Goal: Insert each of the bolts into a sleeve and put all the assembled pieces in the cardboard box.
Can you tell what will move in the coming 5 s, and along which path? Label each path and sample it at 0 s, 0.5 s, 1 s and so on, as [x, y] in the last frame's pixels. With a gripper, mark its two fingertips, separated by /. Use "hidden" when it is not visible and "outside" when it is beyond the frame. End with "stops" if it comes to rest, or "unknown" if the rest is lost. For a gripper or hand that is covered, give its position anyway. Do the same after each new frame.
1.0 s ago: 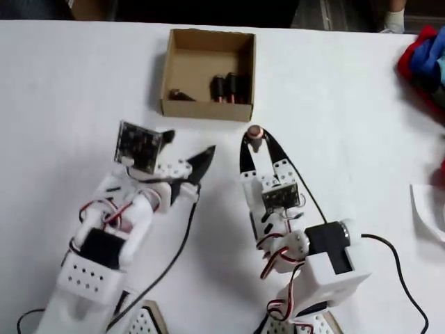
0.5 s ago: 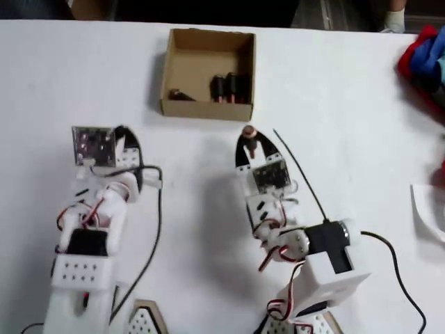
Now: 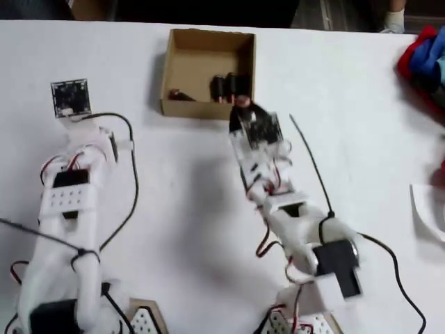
copper bolt in black sleeve: [244, 109] [220, 83] [211, 73] hidden [212, 72] [213, 81] hidden [199, 97] stops
left gripper: [89, 126]/[95, 125] [97, 141]/[103, 140] [99, 144]/[106, 143] [99, 144]/[106, 143] [99, 144]/[106, 143] [99, 144]/[106, 143] [99, 144]/[106, 143] [99, 144]/[106, 143] [97, 147]/[104, 146] [88, 176]/[95, 176] [98, 200]/[104, 201]
right gripper: [234, 106]/[250, 102] [214, 84]/[228, 79] [207, 74]/[220, 69] [210, 61]/[224, 57] [208, 74]/[222, 71] [209, 82]/[223, 79] [205, 82]/[224, 77] [237, 65]/[256, 62] [294, 70]/[313, 70] [342, 69]/[360, 73] [346, 111]/[362, 114]

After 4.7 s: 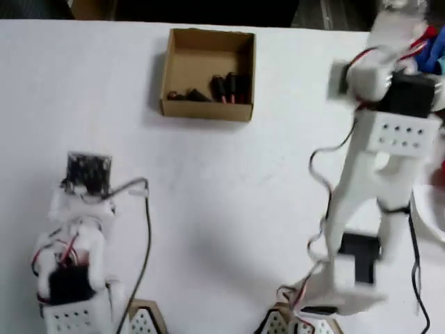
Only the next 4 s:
left gripper: [85, 188]/[91, 189] [106, 208]/[112, 209] [123, 224]/[129, 225] stops
right gripper: [361, 69]/[380, 74] [335, 138]/[350, 141] [314, 201]/[325, 202] [312, 228]/[319, 228] stops

